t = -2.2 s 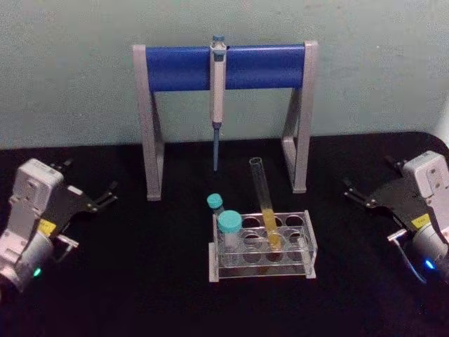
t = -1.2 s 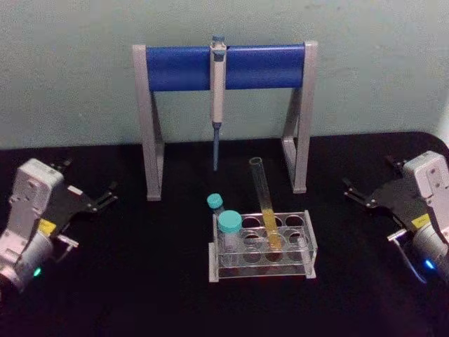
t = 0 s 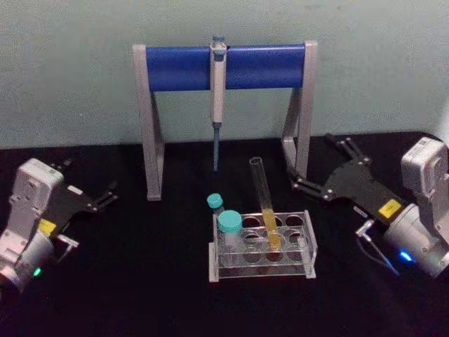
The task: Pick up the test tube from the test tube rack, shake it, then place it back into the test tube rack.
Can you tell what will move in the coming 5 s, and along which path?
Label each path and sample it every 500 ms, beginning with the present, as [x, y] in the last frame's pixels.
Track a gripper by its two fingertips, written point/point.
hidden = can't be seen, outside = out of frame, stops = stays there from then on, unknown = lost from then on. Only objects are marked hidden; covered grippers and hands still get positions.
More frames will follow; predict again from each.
robot's right gripper: [291, 168]/[327, 136] [262, 189]/[293, 156] [250, 192]/[279, 160] [246, 192]/[274, 162] [245, 193]/[273, 164] [246, 194]/[274, 165] [246, 194]/[274, 165] [247, 191]/[272, 166] [254, 185]/[265, 173] [257, 182]/[264, 176] [261, 178]/[268, 171]

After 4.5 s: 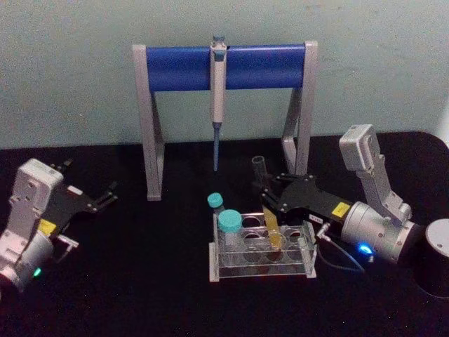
glass test tube with yellow liquid: [267, 204] [269, 201] [279, 171] [296, 150] [292, 148] [283, 162] [311, 175] [327, 150] [294, 149] [288, 165] [306, 170]
robot's right gripper: [257, 182]/[264, 176] [261, 178]/[268, 171] [274, 148]/[281, 141] [296, 123]/[305, 116] [294, 122]/[303, 115] [277, 143]/[284, 135] [316, 154]/[323, 146] [325, 125]/[334, 117] [285, 125]/[293, 118] [280, 151]/[286, 143] [320, 140]/[328, 133]

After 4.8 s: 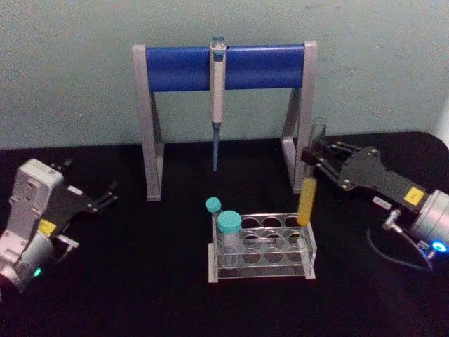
glass test tube with yellow liquid: [311, 171] [299, 168] [286, 165] [283, 160] [286, 155] [289, 149] [291, 161] [286, 169] [282, 175] [278, 181] [275, 188]
robot's right gripper: [310, 148]/[318, 140] [309, 125]/[318, 119] [278, 132]/[285, 125] [299, 150]/[305, 142] [324, 125]/[333, 118] [293, 123]/[301, 116] [289, 142]/[296, 134] [282, 148]/[289, 140] [279, 153]/[286, 146] [275, 160]/[282, 153] [270, 168]/[277, 160]

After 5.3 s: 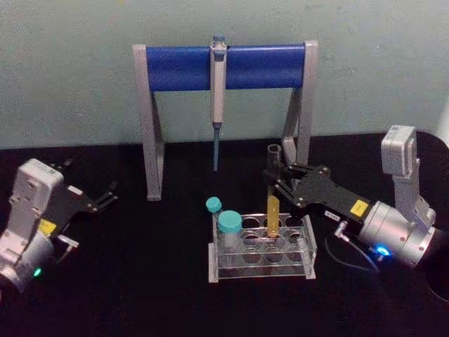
glass test tube with yellow liquid: [274, 191] [272, 197] [271, 201] [270, 205] [272, 206] [269, 206] stops
robot's right gripper: [268, 171]/[275, 164] [266, 176]/[273, 168] [265, 181]/[271, 174] [264, 184]/[270, 177] [264, 185]/[271, 178] [264, 185]/[271, 177] [257, 191]/[276, 170] [254, 196]/[280, 167] [259, 184]/[287, 153] [311, 147]/[352, 127] [319, 179]/[359, 163]

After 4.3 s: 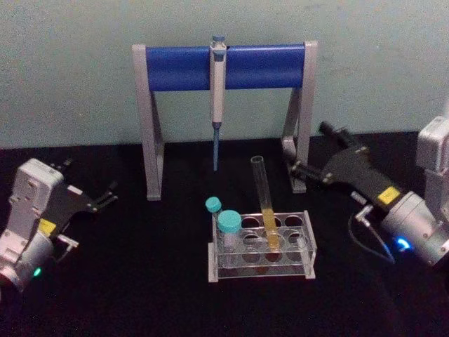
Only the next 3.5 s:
robot's right gripper: [288, 152]/[324, 125] [319, 170]/[360, 154] [318, 179]/[358, 164] stops

